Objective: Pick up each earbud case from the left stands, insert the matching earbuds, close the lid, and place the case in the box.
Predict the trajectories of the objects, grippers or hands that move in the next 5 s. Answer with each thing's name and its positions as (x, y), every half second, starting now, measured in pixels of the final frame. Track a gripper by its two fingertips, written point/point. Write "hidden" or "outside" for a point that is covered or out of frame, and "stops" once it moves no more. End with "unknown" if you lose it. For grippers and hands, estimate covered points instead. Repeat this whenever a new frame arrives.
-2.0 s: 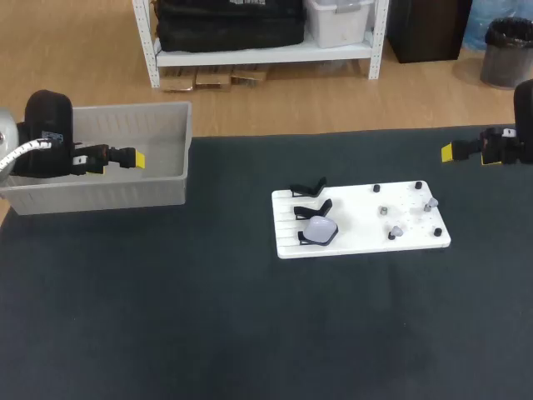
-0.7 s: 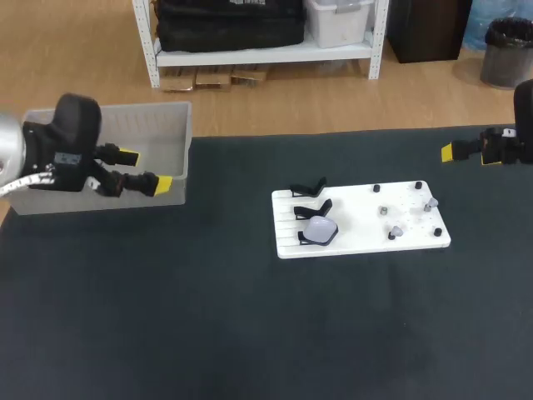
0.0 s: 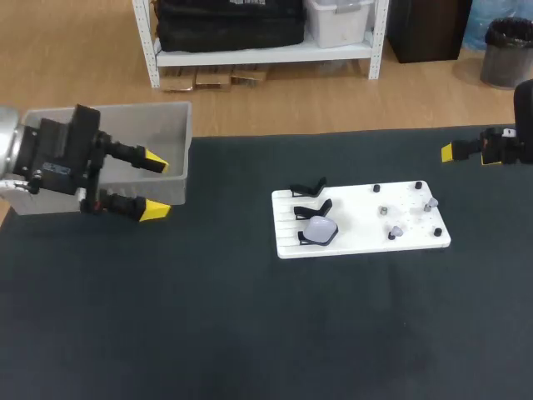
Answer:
robot's left gripper: (162, 166)/(164, 206) (226, 188)/(235, 231) (254, 198)/(268, 240) (269, 210)/(277, 252) (289, 214)/(297, 252) (296, 218)/(302, 244) (303, 223)/(308, 245) (312, 222)/(316, 242) (317, 224)/(320, 241) (319, 230)/(321, 239) (321, 222)/(322, 231)

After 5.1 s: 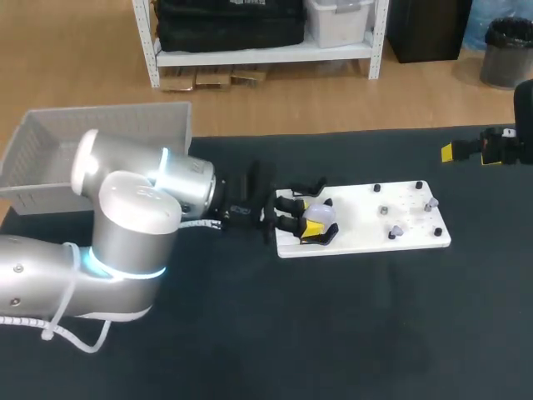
lavender earbud case: (320, 217) (321, 199) (333, 188) (340, 185) (345, 184) (346, 187) (343, 182) (337, 169) (340, 170) stops
robot's left gripper: (319, 219)/(321, 228) (318, 200)/(319, 210) (335, 188)/(338, 198) (337, 188)/(339, 198) (346, 185)/(348, 195) (347, 188)/(349, 199) (346, 187)/(347, 197) (341, 173)/(343, 183) (345, 174)/(348, 184) stops
robot's right gripper: (445, 158)/(482, 161) (445, 158)/(482, 161) (403, 173)/(440, 170) (369, 199)/(408, 193) (357, 201)/(397, 194) (358, 196)/(398, 189) (370, 185)/(410, 174) (413, 194)/(455, 176) (428, 215)/(471, 194) (427, 215)/(471, 193) (418, 223)/(461, 198)

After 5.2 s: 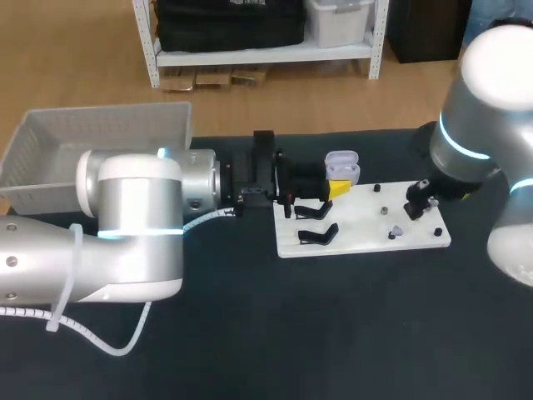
lavender earbud: (432, 203) (432, 203) hidden hidden (432, 203) hidden hidden hidden hidden (429, 203) (413, 196)
robot's right gripper: (417, 218)/(458, 198) (424, 215)/(450, 201) (431, 217)/(450, 206) (428, 215)/(445, 205) (428, 214)/(442, 205) (431, 213)/(440, 208) (436, 204)/(442, 200) (436, 202)/(444, 197) (442, 206)/(451, 200) (430, 219)/(440, 215) (406, 205)/(418, 205)

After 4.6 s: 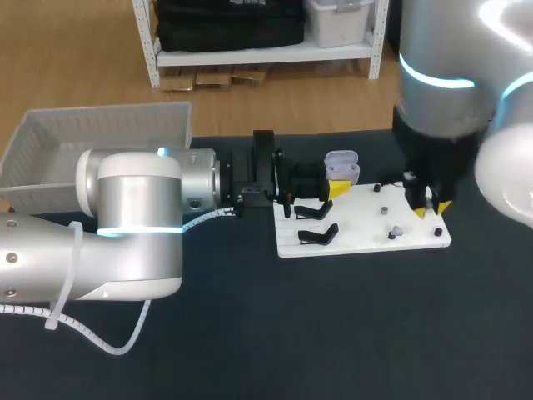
lavender earbud: (429, 203) (409, 194) (397, 189) (356, 159) (348, 157) (351, 163) (348, 161) (347, 162) (347, 163) (347, 167) (348, 168)
robot's right gripper: (425, 215)/(435, 213) (405, 203)/(416, 205) (394, 199)/(405, 201) (354, 167)/(365, 169) (347, 164)/(357, 165) (351, 169)/(361, 171) (350, 165)/(360, 168) (347, 167)/(357, 170) (347, 170)/(356, 173) (348, 173)/(357, 175) (342, 171)/(359, 176)

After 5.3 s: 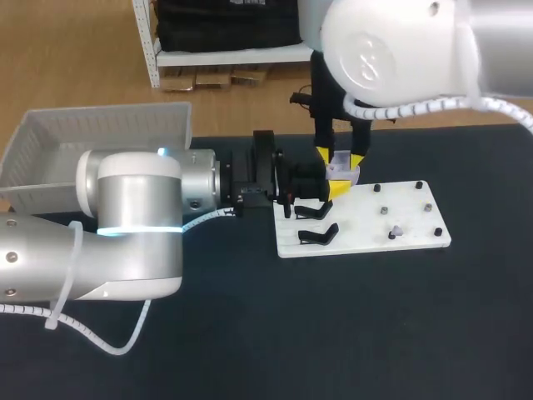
robot's right gripper: (335, 164)/(353, 168) (351, 187)/(404, 194) (383, 209)/(447, 222) (384, 211)/(449, 225) (379, 223)/(435, 243) (372, 241)/(422, 256) (380, 241)/(412, 251) (384, 235)/(407, 242) (386, 234)/(406, 241) (388, 236)/(404, 241) (389, 238)/(400, 241)

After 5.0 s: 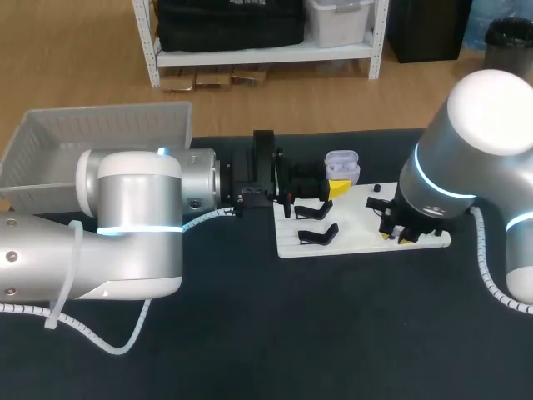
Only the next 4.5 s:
lavender earbud: (396, 232) (397, 231) (398, 225) (393, 203) (370, 174) (352, 163) (343, 163) (341, 166) (339, 167) (338, 169)
robot's right gripper: (389, 238)/(400, 241) (391, 238)/(400, 241) (393, 233)/(402, 235) (390, 212)/(400, 211) (367, 175)/(377, 172) (346, 168)/(355, 164) (339, 167)/(348, 163) (337, 168)/(345, 164) (334, 169)/(342, 165) (333, 173)/(342, 169)

